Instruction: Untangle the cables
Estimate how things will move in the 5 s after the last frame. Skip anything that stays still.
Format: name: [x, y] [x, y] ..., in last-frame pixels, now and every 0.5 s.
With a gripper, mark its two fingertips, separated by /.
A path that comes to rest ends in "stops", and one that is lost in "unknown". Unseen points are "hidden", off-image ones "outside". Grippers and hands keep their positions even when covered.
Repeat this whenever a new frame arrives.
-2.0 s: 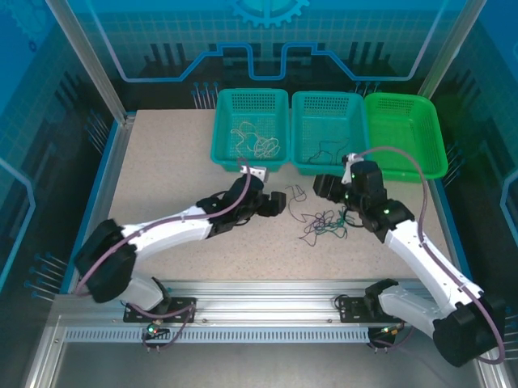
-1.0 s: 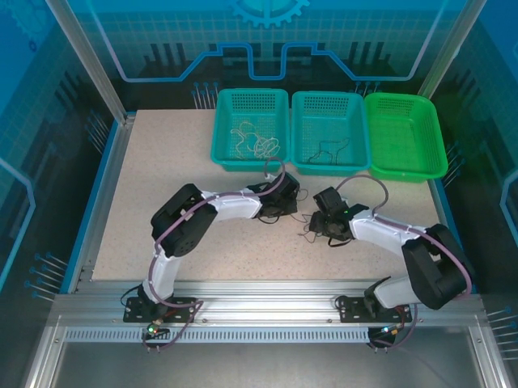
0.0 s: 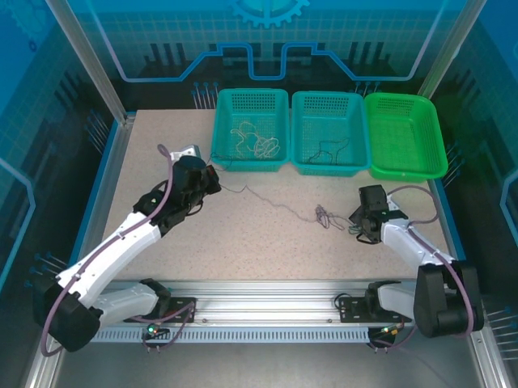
long black cable: [252, 192] [248, 194] [243, 194] [236, 197] [229, 200] [238, 203] [236, 213] [241, 213] [241, 213] [244, 217] [249, 226]
coiled black cable: [328, 217] [321, 217] [322, 217] hidden hidden hidden hidden [346, 218] hidden hidden hidden
robot's left gripper: [212, 173]/[212, 173] [215, 179]/[215, 179] [186, 176]/[186, 175] [157, 181]/[157, 181] [187, 179]/[188, 179] [219, 177]/[220, 177] [211, 178]/[222, 178] [198, 182]/[215, 183] [180, 193]/[204, 193] [179, 192]/[205, 194] [186, 193]/[212, 197]
robot's right gripper: [359, 218]/[371, 229] [313, 199]/[332, 201] [330, 211]/[345, 214] [351, 214]/[364, 221] [299, 193]/[324, 186] [230, 194]/[245, 186] [242, 196]/[242, 196] [251, 148]/[256, 146] [230, 204]/[248, 190] [237, 214]/[250, 202] [247, 216]/[248, 215]

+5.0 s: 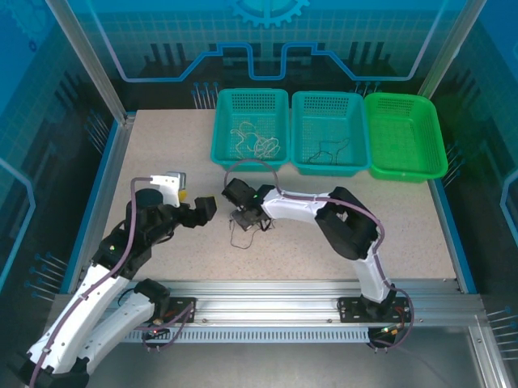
long black cable: [249, 226] [274, 175] [316, 97] [322, 131] [315, 142] stops
coiled black cable: hidden [346, 218] [346, 218] [346, 218] [346, 218] [346, 218] [346, 218] [342, 206] [344, 171] [325, 147] [315, 144]
robot's left gripper: [186, 193]/[213, 197] [220, 195]/[236, 214] [234, 203]/[247, 224] [223, 201]/[243, 219] [224, 201]/[245, 217] [238, 198]/[256, 215] [241, 200]/[259, 217] [241, 200]/[259, 217] [248, 198]/[264, 217] [242, 197]/[259, 216] [234, 199]/[254, 216]
robot's right gripper: [248, 216]/[248, 215] [267, 166]/[268, 165] [321, 71]/[322, 71] [326, 106]/[331, 108] [333, 126]/[347, 132] [348, 189]/[365, 197] [336, 213]/[352, 217] [336, 201]/[336, 201] [344, 166]/[344, 166] [328, 125]/[328, 125] [312, 124]/[328, 127]

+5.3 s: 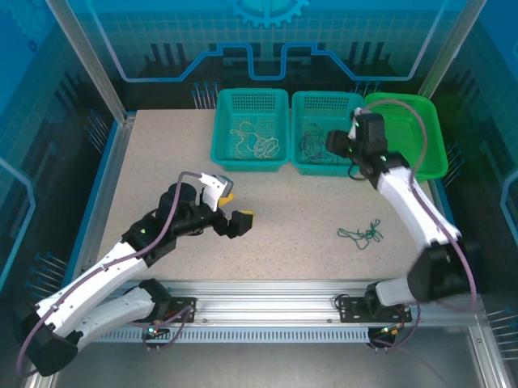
bunched green cable: [371, 231] [371, 231] [363, 229] [323, 212] [287, 200] [287, 193] [319, 187] [347, 184] [353, 180] [375, 161] [388, 150]
long green cable: [355, 237] [355, 237] [346, 234] [310, 226] [279, 223] [275, 216] [280, 206] [272, 202] [269, 201] [273, 201] [276, 201]
robot's left gripper: [234, 196]/[254, 213] [237, 197]/[257, 213] [237, 198]/[257, 214] [242, 198]/[262, 213] [260, 200]/[275, 206] [280, 203]/[285, 205] [280, 206]/[280, 206] [249, 197]/[249, 197] [250, 197]/[250, 197] [255, 196]/[255, 196] [255, 196]/[256, 196]
robot's right gripper: [332, 138]/[349, 141] [374, 206]/[391, 221] [365, 231]/[366, 232] [332, 196]/[332, 196] [287, 200]/[287, 200] [287, 194]/[287, 194] [298, 185]/[298, 185] [363, 178]/[363, 178] [348, 181]/[348, 181] [390, 156]/[390, 156] [391, 143]/[396, 154]

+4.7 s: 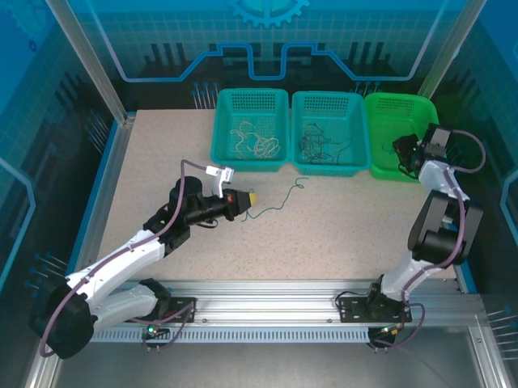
long green cable: [274, 201] [277, 201] [282, 200] [282, 200] [306, 189] [345, 170] [384, 151] [407, 149] stops
robot's left gripper: [255, 196]/[255, 196] [256, 195]/[256, 196] [264, 195]/[264, 195] [264, 195]/[265, 195] [254, 194]/[260, 199] [243, 199]/[250, 207] [233, 199]/[247, 211] [204, 193]/[231, 200] [166, 192]/[197, 192] [167, 187]/[194, 187] [165, 183]/[191, 182]
robot's right gripper: [396, 144]/[399, 150] [382, 145]/[388, 155] [307, 183]/[318, 191] [282, 200]/[282, 200] [306, 172]/[306, 173] [388, 138]/[388, 139] [403, 126]/[408, 137] [382, 143]/[394, 156] [351, 187]/[381, 191] [338, 186]/[365, 185] [338, 182]/[366, 180]

